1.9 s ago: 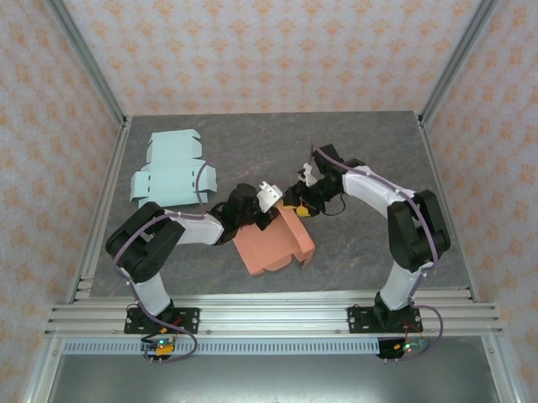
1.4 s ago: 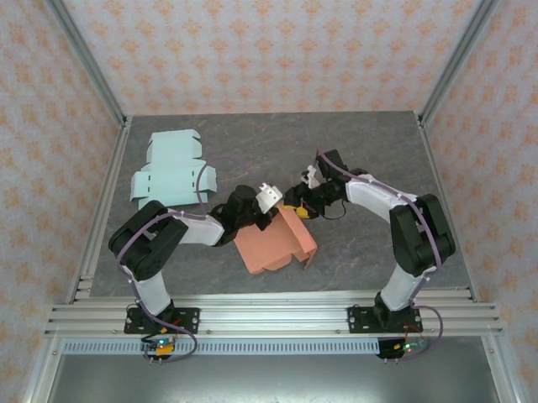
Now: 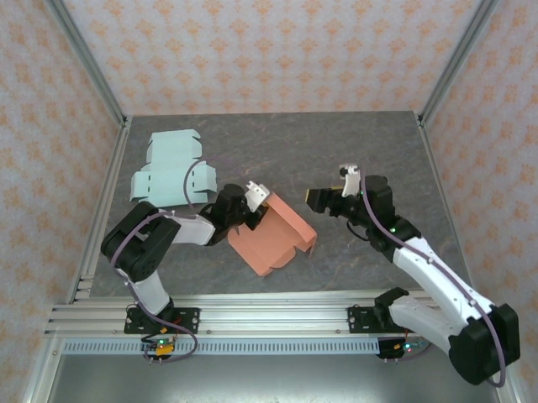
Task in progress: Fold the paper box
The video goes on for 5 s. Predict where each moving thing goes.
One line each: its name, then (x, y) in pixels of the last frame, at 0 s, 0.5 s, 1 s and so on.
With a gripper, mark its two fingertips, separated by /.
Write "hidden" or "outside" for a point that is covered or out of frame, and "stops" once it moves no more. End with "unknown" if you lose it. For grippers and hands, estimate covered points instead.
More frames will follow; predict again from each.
salmon pink paper box: (272, 233) (269, 228) (265, 222) (264, 220) (263, 218) (262, 213) (265, 207) (268, 207) stops
robot's left gripper: (266, 204)/(267, 205) (252, 191)/(253, 191) (256, 196)/(256, 196) (255, 196)/(255, 196) (253, 195)/(254, 195) (250, 192)/(251, 193) (247, 189)/(247, 190) (253, 192)/(253, 192) (248, 193)/(249, 193) stops
robot's right gripper: (308, 191)/(327, 190) (316, 217)/(329, 208) (304, 220)/(315, 208) (292, 212)/(302, 201) (287, 211)/(295, 202) (281, 198)/(291, 190) (283, 179)/(293, 175) (293, 166)/(299, 165) (294, 170)/(296, 170) (284, 177)/(300, 171) (287, 187)/(302, 179)

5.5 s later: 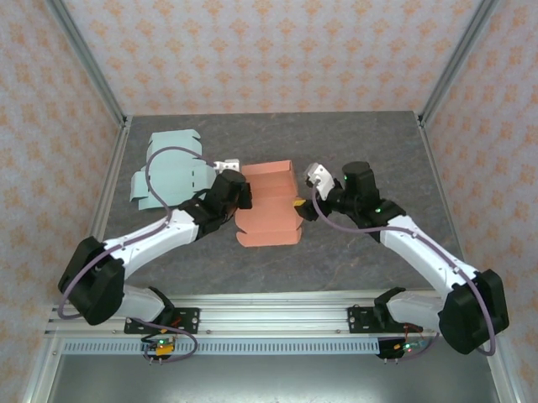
salmon pink paper box: (268, 203) (267, 208) (270, 210) (269, 205) (267, 195) (264, 187) (260, 185) (262, 184) (271, 183) (283, 198) (294, 223)
robot's left gripper: (243, 186)/(244, 186) (248, 185)/(249, 185) (251, 186)/(252, 187) (251, 186)/(252, 186) (239, 182)/(239, 182) (233, 194)/(233, 194) (231, 197)/(232, 197) (233, 197)/(234, 196) (219, 213)/(238, 192) (198, 197)/(226, 187) (236, 207)/(255, 205)
robot's right gripper: (295, 202)/(308, 183) (296, 211)/(305, 192) (295, 202)/(300, 191) (292, 206)/(302, 187) (306, 192)/(326, 179) (300, 180)/(314, 188) (280, 194)/(291, 201) (278, 203)/(280, 205) (294, 194)/(294, 194) (309, 196)/(309, 196) (327, 209)/(327, 209)

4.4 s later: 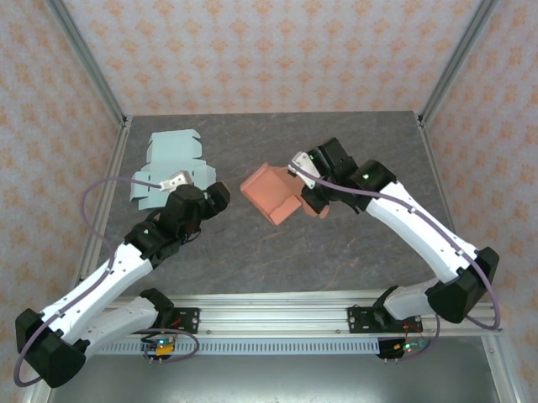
salmon pink paper box: (280, 193) (294, 220) (292, 226) (288, 224) (291, 219) (288, 201) (284, 186) (284, 186) (289, 179) (295, 173) (297, 173)
robot's left gripper: (195, 203)/(221, 188) (230, 205)/(251, 201) (253, 217)/(271, 226) (260, 224)/(272, 231) (266, 218)/(274, 221) (263, 204)/(271, 204) (258, 194)/(267, 190) (259, 195)/(267, 190) (265, 194)/(273, 191) (270, 195)/(277, 192) (272, 194)/(280, 191)
robot's right gripper: (308, 191)/(308, 190) (323, 206)/(323, 206) (321, 212)/(321, 212) (318, 208)/(318, 208) (314, 206)/(317, 191) (320, 169)/(350, 156) (315, 204)/(330, 203) (300, 203)/(314, 205) (296, 194)/(306, 195) (300, 194)/(307, 195) (305, 191)/(308, 191)

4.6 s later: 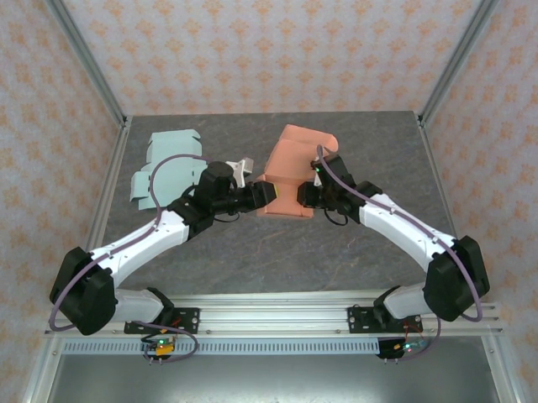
salmon pink paper box: (296, 172) (298, 173) (300, 174) (301, 177) (299, 181) (298, 183) (300, 179) (302, 173) (302, 175) (306, 177) (305, 185)
robot's left gripper: (271, 195)/(278, 192) (273, 193)/(281, 190) (274, 193)/(282, 191) (275, 192)/(283, 189) (275, 192)/(283, 189) (274, 190)/(282, 188) (275, 191)/(283, 188) (277, 191)/(284, 187) (278, 194)/(285, 191) (280, 196)/(288, 192) (283, 197)/(291, 194)
robot's right gripper: (301, 194)/(307, 195) (305, 190)/(309, 190) (305, 191)/(319, 193) (309, 195)/(322, 198) (308, 208)/(312, 209) (308, 202)/(322, 204) (314, 198)/(325, 200) (311, 187)/(316, 188) (310, 193)/(315, 194) (311, 196)/(318, 197) (316, 195)/(333, 200)

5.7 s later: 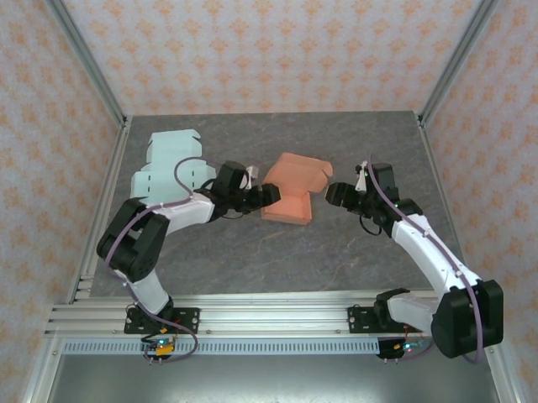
salmon pink paper box: (293, 187) (289, 190) (287, 191) (286, 190) (289, 191) (293, 193) (293, 193) (293, 193) (293, 196) (293, 200) (293, 203)
robot's left gripper: (263, 203)/(280, 197) (243, 193)/(265, 190) (218, 177)/(239, 160) (247, 178)/(258, 155) (262, 179)/(272, 158) (244, 183)/(262, 162) (239, 189)/(264, 192) (251, 173)/(269, 177) (262, 174)/(273, 177) (270, 176)/(275, 177) (268, 190)/(273, 190)
robot's right gripper: (330, 193)/(348, 199) (324, 188)/(347, 191) (332, 157)/(344, 182) (312, 157)/(319, 183) (308, 162)/(315, 186) (319, 167)/(330, 191) (327, 185)/(348, 191) (318, 184)/(335, 183) (319, 179)/(331, 177) (317, 180)/(322, 181) (313, 194)/(317, 194)

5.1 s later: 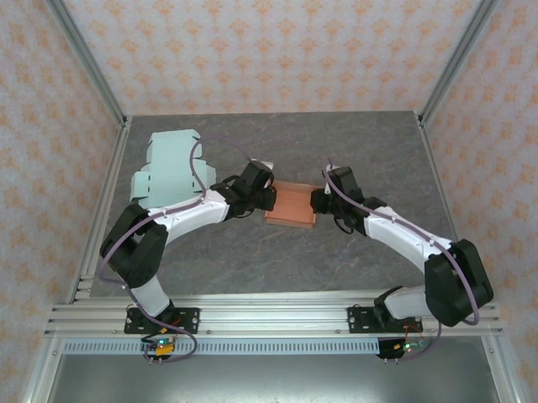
salmon pink paper box: (293, 204) (294, 205) (295, 206) (296, 208) (300, 208) (300, 207) (301, 205) (302, 202) (305, 202) (310, 202) (310, 200)
robot's left gripper: (267, 194)/(272, 195) (266, 197)/(278, 199) (272, 198)/(282, 198) (268, 200)/(278, 201) (265, 199)/(282, 200) (264, 190)/(281, 193) (277, 184)/(284, 186) (277, 183)/(278, 184) (281, 187)/(281, 187) stops
robot's right gripper: (314, 197)/(318, 197) (315, 201)/(320, 201) (315, 205)/(320, 205) (317, 215)/(320, 215) (314, 208)/(327, 208) (316, 204)/(333, 204) (319, 199)/(329, 199) (320, 196)/(327, 195) (324, 205)/(331, 204) (330, 208)/(338, 210) (347, 186)/(357, 198)

